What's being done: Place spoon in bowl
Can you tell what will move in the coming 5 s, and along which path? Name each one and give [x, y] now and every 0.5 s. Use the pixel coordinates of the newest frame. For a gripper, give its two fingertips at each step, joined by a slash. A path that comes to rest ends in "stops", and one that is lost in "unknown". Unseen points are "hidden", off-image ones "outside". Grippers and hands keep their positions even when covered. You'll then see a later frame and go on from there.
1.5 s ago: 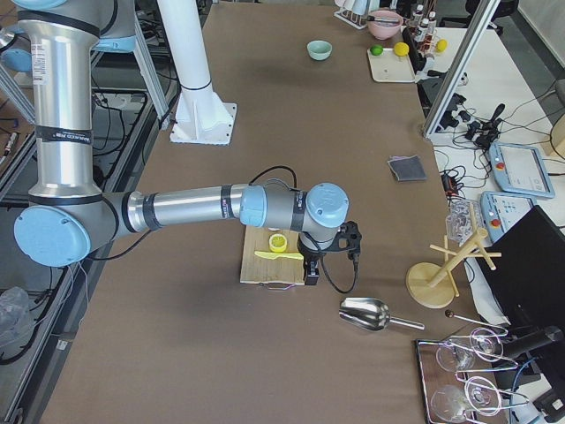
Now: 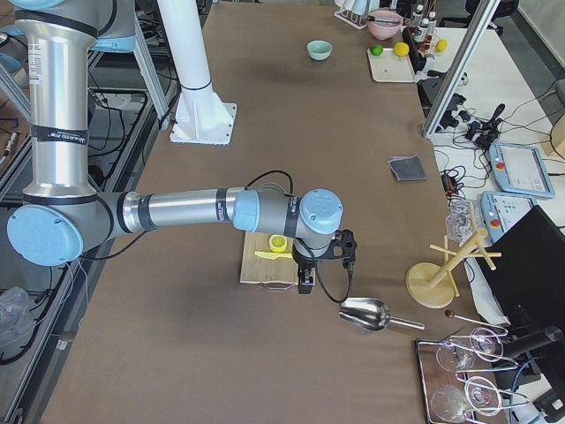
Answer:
pale green bowl: [320, 49] [320, 49] [320, 49] [320, 49] [320, 49] [320, 49] [320, 49] [320, 49] [318, 50] [317, 52] [330, 54]
robot's left gripper: outside outside outside outside [324, 4]/[320, 10] [325, 21]/[321, 26] [324, 32]/[320, 38] [321, 39]/[317, 45] [318, 46]/[314, 50] [317, 50]/[317, 50] [327, 52]/[327, 52]
robot's right gripper: [301, 255]/[302, 286] [302, 254]/[303, 285] [303, 254]/[304, 285] [305, 249]/[307, 280] [314, 238]/[319, 269] [316, 232]/[321, 263] [316, 232]/[321, 263] [315, 233]/[320, 263] [315, 231]/[320, 261] [314, 225]/[319, 255] [314, 215]/[319, 244]

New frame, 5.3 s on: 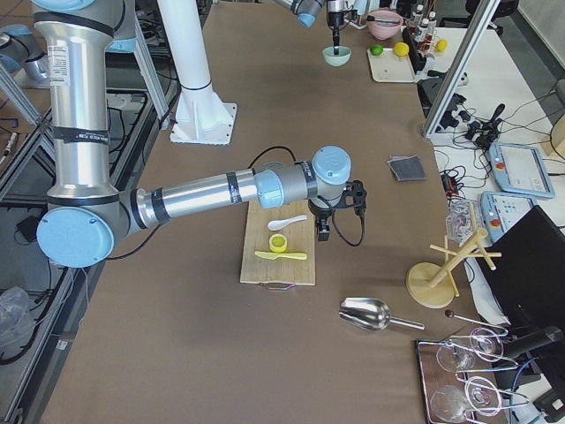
pale green bowl: [336, 56] [327, 85] [319, 111] [317, 114] [315, 117] stops
robot's left gripper: [333, 56]/[333, 56] [328, 92]/[329, 92] [315, 109]/[315, 110] [310, 116]/[310, 117] [315, 105]/[315, 110] [333, 77]/[331, 83] [339, 64]/[335, 71] stops
robot's right gripper: [317, 208]/[320, 236] [319, 193]/[321, 218] [316, 188]/[319, 211] [314, 186]/[318, 210] [314, 185]/[317, 208] [306, 189]/[312, 210] [299, 192]/[306, 212] [292, 199]/[300, 219] [290, 204]/[298, 224] [289, 209]/[295, 224] [289, 214]/[293, 223]

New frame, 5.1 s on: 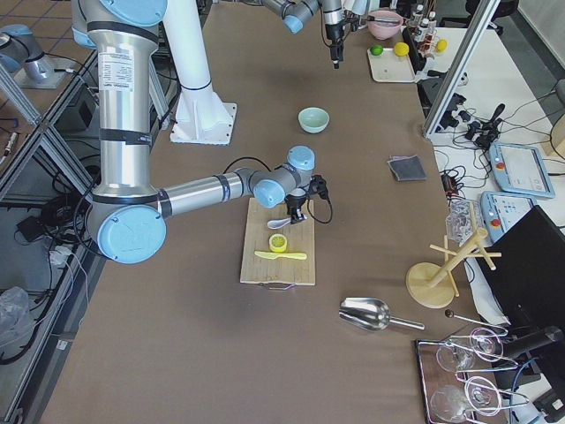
white spoon: [285, 223] [287, 218] [296, 201] [308, 167] [317, 133] [318, 126] [318, 119] [319, 115] [319, 119] [320, 121] hidden
robot's left gripper: [338, 64]/[334, 70] [338, 64]/[334, 71] [337, 65]/[333, 71] [341, 56]/[335, 63] [344, 34]/[337, 44] [336, 22]/[331, 32] [335, 18]/[331, 29] [335, 18]/[331, 28] [335, 18]/[332, 29] [335, 12]/[332, 21] outside/[333, 3]
robot's right gripper: [289, 214]/[293, 223] [292, 216]/[293, 219] [302, 199]/[303, 201] [320, 163]/[321, 165] [326, 131]/[326, 132] [330, 116]/[330, 117] [330, 110]/[329, 111] [329, 112]/[329, 114] [332, 107]/[331, 115] [341, 103]/[340, 120] [343, 141]/[346, 159]

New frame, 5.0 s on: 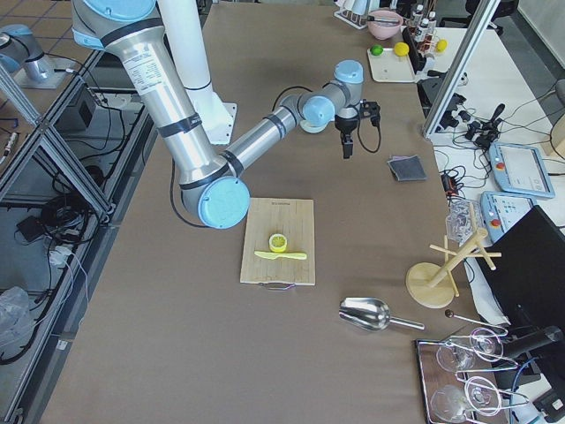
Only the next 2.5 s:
robot's left gripper: outside/[333, 3] outside outside outside stops
robot's right gripper: [343, 140]/[346, 158] [339, 191]/[344, 214] [332, 239]/[337, 267] [326, 251]/[329, 280] stops

